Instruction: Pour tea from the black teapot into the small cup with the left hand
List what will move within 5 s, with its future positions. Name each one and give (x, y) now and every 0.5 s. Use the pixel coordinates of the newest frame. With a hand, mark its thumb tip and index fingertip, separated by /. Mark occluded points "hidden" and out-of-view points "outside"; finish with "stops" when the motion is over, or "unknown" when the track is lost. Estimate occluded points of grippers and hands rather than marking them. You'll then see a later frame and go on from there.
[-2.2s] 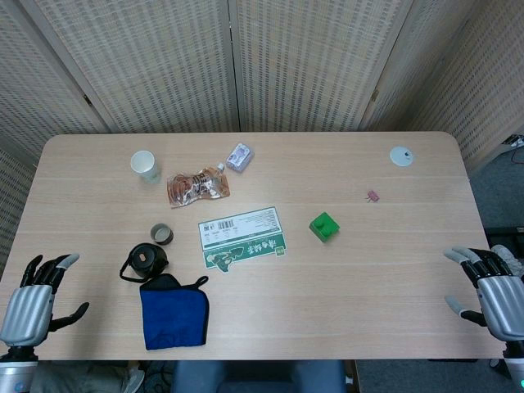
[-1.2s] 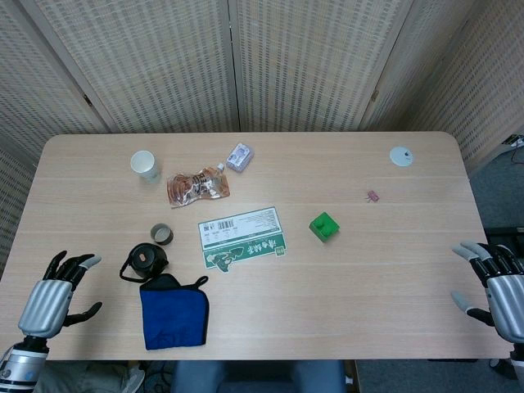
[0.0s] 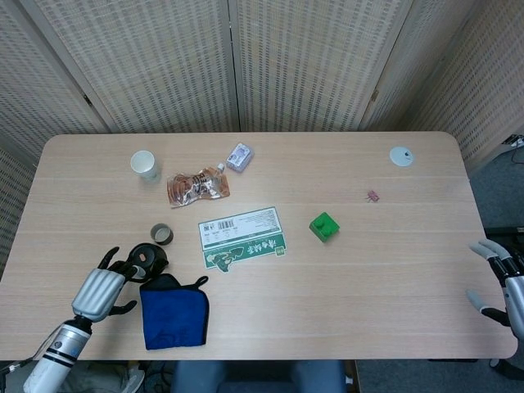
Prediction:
black teapot: (147, 261) (147, 261) (147, 261) (146, 262) (145, 263) (145, 264) (144, 266) (143, 269) (142, 276) (141, 277) (134, 267)
left robot hand: (136, 302)/(144, 274) (133, 300)/(140, 273) (134, 300)/(140, 275) (133, 301)/(136, 278) (133, 303)/(134, 281) (134, 306)/(133, 284) (136, 307)/(133, 289) (138, 307)/(134, 296) (140, 303)/(131, 296) (139, 290)/(126, 284) (130, 273)/(117, 268)
right robot hand: (468, 291)/(469, 245) (472, 289)/(473, 243) (473, 288)/(477, 243) (475, 290)/(479, 244) (474, 290)/(479, 244) (474, 290)/(479, 245) (475, 290)/(479, 245) (475, 290)/(480, 244) (477, 289)/(482, 243) stops

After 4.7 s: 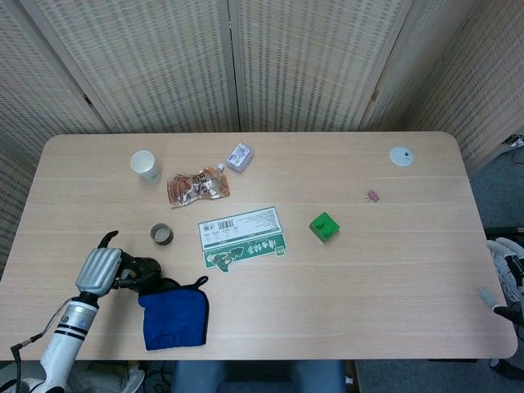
black teapot: (140, 275) (129, 261) (127, 255) (127, 251) (129, 244) (131, 238) (130, 233) (129, 230) (130, 228) stops
left robot hand: (138, 283)/(124, 278) (125, 266)/(112, 262) (120, 261)/(109, 257) (122, 256)/(112, 253) (127, 251)/(118, 248) (132, 246)/(125, 243) (133, 242)/(128, 239) (135, 239)/(129, 236) (136, 237)/(131, 234) stops
right robot hand: (481, 289)/(486, 242) (481, 289)/(486, 242) (481, 288)/(488, 242) (481, 289)/(487, 243) (481, 290)/(488, 243) (483, 289)/(490, 243) (484, 290)/(492, 244) (486, 291)/(493, 244) (487, 291)/(495, 244) stops

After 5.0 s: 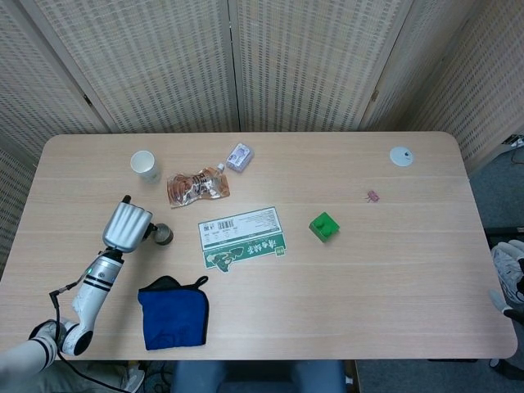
black teapot: (131, 225) (125, 222) (122, 220) (122, 220) (122, 220) (122, 220) (126, 222) (137, 225) (138, 230) (136, 246) (136, 257)
left robot hand: (138, 234)/(133, 231) (135, 233)/(130, 229) (132, 232)/(128, 228) (132, 232)/(128, 228) (132, 232)/(128, 228) (132, 232)/(128, 228) (135, 232)/(130, 228) (140, 232)/(133, 226) (130, 228)/(118, 225) (128, 247)/(116, 243) (130, 260)/(119, 256)

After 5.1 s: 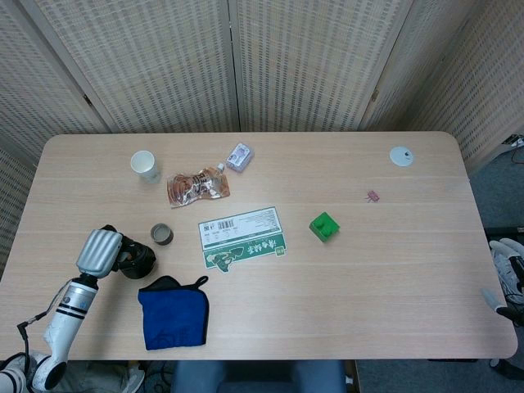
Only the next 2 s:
left robot hand: (131, 263)/(120, 259) (133, 264)/(124, 260) (134, 265)/(128, 259) (133, 264)/(132, 251) (131, 264)/(132, 244)
right robot hand: (482, 289)/(490, 243) (484, 290)/(491, 244) (484, 290)/(492, 244) (481, 291)/(487, 246) (476, 293)/(479, 249)

